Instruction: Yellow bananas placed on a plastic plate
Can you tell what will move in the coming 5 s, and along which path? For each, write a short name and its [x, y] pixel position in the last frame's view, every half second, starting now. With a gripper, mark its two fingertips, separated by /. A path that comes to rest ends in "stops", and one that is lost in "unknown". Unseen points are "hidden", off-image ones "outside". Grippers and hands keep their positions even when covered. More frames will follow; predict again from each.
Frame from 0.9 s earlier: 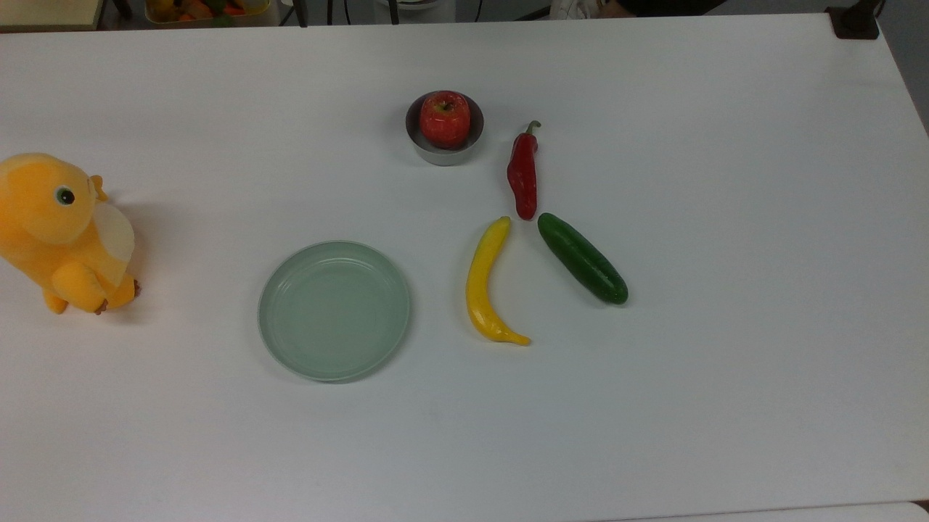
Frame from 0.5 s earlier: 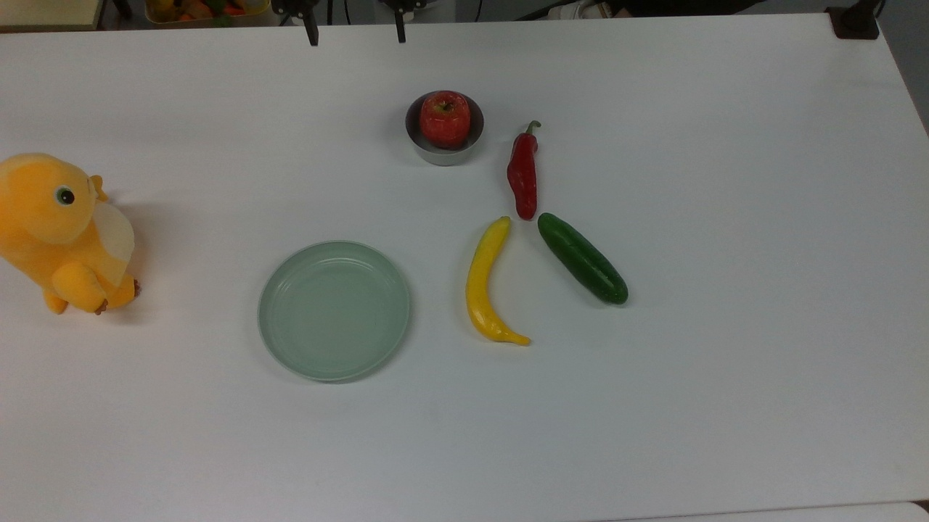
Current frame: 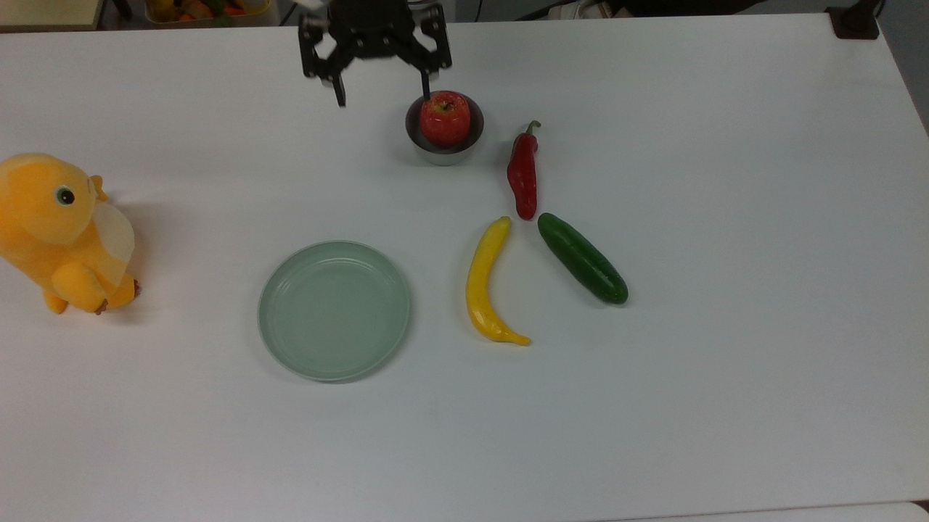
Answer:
yellow banana: [485, 287] [485, 287] [485, 287] [485, 287] [486, 286] [486, 282] [482, 283] [457, 269] [407, 236] [333, 229] [302, 281]
gripper: [343, 100]/[421, 95] [402, 198]/[473, 188] [433, 252]/[498, 246] [443, 275]/[505, 272] [450, 278]/[500, 275] [471, 280]/[489, 278] [467, 282]/[486, 281] [443, 275]/[463, 275] [392, 243]/[414, 243] [317, 239]/[340, 239] [280, 280]/[301, 280]

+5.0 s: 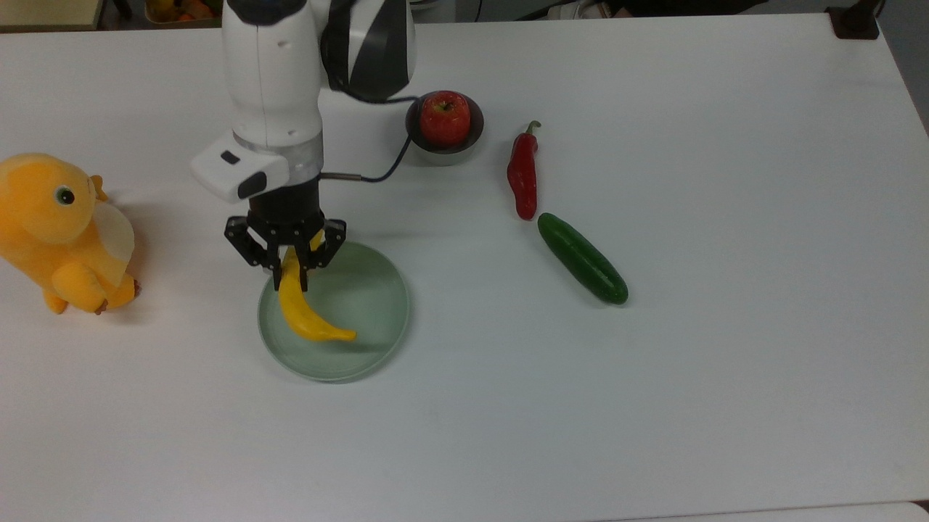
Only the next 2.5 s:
yellow banana: [299, 286] [306, 305] stops
gripper: [281, 284]/[302, 285] [290, 304]/[310, 304] [280, 304]/[322, 304] [251, 292]/[324, 294] [224, 149]/[307, 156] [283, 20]/[367, 25]

